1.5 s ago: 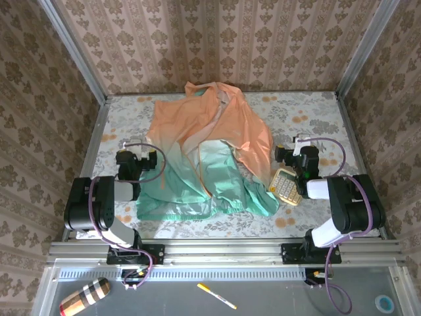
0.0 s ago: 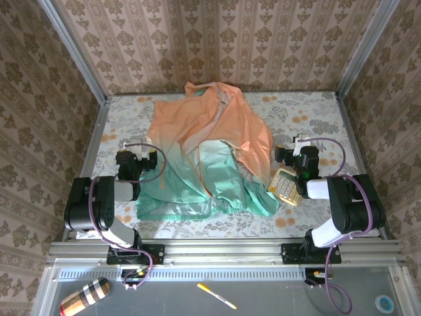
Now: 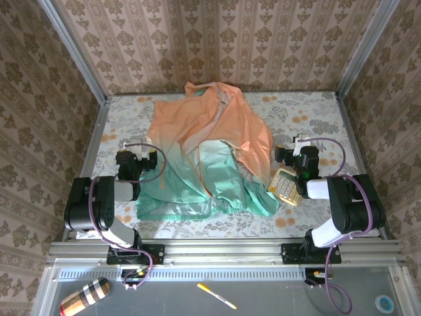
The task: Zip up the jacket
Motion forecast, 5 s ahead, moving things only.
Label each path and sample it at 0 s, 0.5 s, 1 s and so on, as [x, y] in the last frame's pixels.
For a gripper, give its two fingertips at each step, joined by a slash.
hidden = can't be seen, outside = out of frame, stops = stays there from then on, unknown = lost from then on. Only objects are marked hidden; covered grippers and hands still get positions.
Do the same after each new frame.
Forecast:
robot's left gripper: [129, 151]/[151, 151] [128, 151]/[150, 151] [133, 135]/[152, 134] [187, 167]/[197, 168] [192, 167]/[200, 167] [178, 161]/[187, 160] [166, 177]/[176, 175] [165, 179]/[175, 177] [156, 173]/[166, 170] [160, 175]/[170, 172] [172, 174]/[180, 172]
robot's right gripper: [281, 145]/[303, 145] [281, 146]/[303, 146] [264, 139]/[283, 139] [229, 169]/[236, 168] [227, 162]/[233, 161] [227, 153]/[234, 152] [208, 179]/[217, 177] [196, 183]/[206, 181] [199, 181]/[199, 181] [193, 169]/[193, 169] [208, 168]/[215, 168]

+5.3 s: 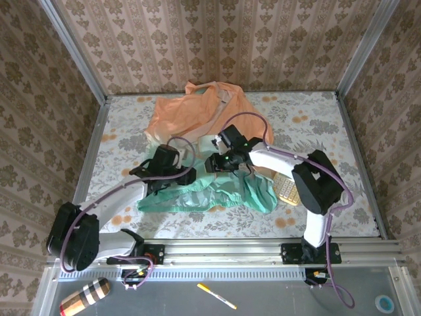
robot's left gripper: [182, 173]/[193, 174] [195, 178]/[205, 184] [199, 176]/[199, 176] [203, 179]/[204, 179] [202, 182]/[202, 182] [203, 182]/[203, 182] [180, 180]/[189, 180] [175, 182]/[184, 183] [186, 175]/[195, 178] [198, 180]/[207, 184] [209, 188]/[216, 191]
robot's right gripper: [208, 169]/[215, 169] [218, 168]/[226, 168] [219, 179]/[227, 179] [219, 180]/[226, 180] [214, 178]/[220, 177] [203, 178]/[207, 176] [193, 187]/[196, 186] [210, 180]/[216, 179] [254, 168]/[263, 168] [260, 181]/[269, 181] [250, 182]/[258, 182]

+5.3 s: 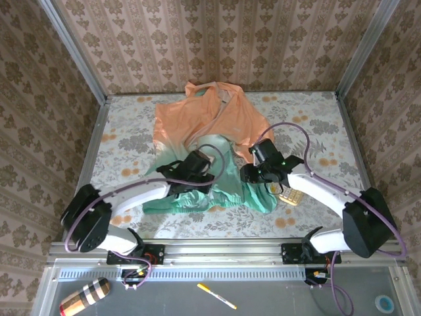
robot's left gripper: [209, 181]/[209, 181] [202, 173]/[202, 173] [199, 169]/[199, 169] [188, 170]/[194, 170] [192, 184]/[199, 187] [201, 192]/[209, 194] [204, 190]/[212, 192] [206, 189]/[213, 188] [210, 187]/[215, 185] [212, 183]/[212, 183] [205, 180]/[205, 180]
robot's right gripper: [243, 175]/[251, 175] [217, 183]/[222, 181] [199, 183]/[199, 182] [203, 180]/[203, 180] [211, 178]/[211, 178] [213, 179]/[213, 179] [214, 179]/[214, 179] [212, 180]/[212, 180] [212, 180]/[212, 180] [211, 179]/[211, 179] [235, 167]/[242, 170]

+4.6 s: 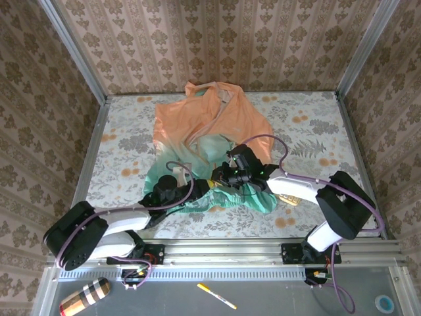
robot's left gripper: [211, 183]/[212, 183] [204, 180]/[204, 180] [200, 183]/[201, 183] [186, 175]/[186, 175] [162, 175]/[163, 175] [160, 180]/[160, 180] [163, 179]/[163, 179] [168, 177]/[168, 177] [170, 178]/[170, 178] [191, 182]/[191, 182] [198, 181]/[198, 181]
robot's right gripper: [211, 179]/[211, 179] [238, 167]/[246, 169] [261, 184]/[271, 184] [269, 180]/[269, 180] [265, 173]/[270, 173] [220, 186]/[227, 183] [220, 187]/[220, 186] [235, 166]/[235, 166] [237, 170]/[244, 171] [227, 183]/[234, 183] [225, 187]/[234, 186]

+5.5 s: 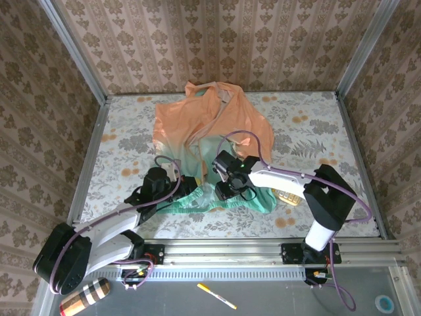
robot's left gripper: [198, 181]/[198, 181] [205, 179]/[205, 179] [208, 178]/[208, 178] [208, 178]/[209, 178] [209, 178]/[209, 178] [208, 178]/[209, 178] [210, 179]/[210, 179] [218, 190]/[218, 190] [219, 191]/[219, 191] [214, 183]/[214, 183] [207, 174]/[207, 174]
robot's right gripper: [222, 195]/[230, 191] [239, 175]/[239, 175] [242, 178]/[252, 176] [233, 177]/[242, 175] [234, 188]/[242, 186] [237, 189]/[238, 189] [235, 181]/[235, 181] [224, 189]/[226, 188] [222, 194]/[227, 194] [226, 189]/[226, 189] [225, 177]/[226, 177]

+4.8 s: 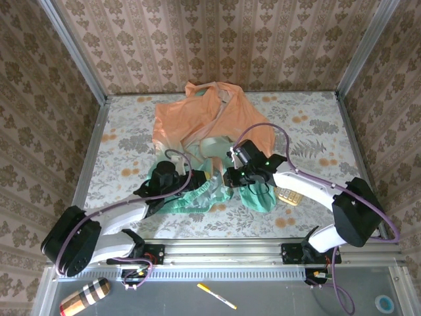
robot's left gripper: [208, 175]/[208, 175] [213, 181]/[213, 181] [218, 199]/[218, 199] [220, 191]/[220, 191] [221, 193]/[221, 193] [222, 192]/[222, 192] [216, 183]/[216, 183] [211, 184]/[211, 184] [212, 195]/[212, 195] [212, 195]/[212, 195] [206, 184]/[206, 184]
robot's right gripper: [226, 181]/[226, 181] [225, 177]/[226, 177] [233, 176]/[234, 176] [233, 186]/[235, 186] [231, 195]/[236, 194] [233, 200]/[239, 198] [233, 193]/[233, 193] [216, 194]/[216, 194] [216, 200]/[221, 199] [218, 204]/[224, 202] [223, 189]/[223, 189]

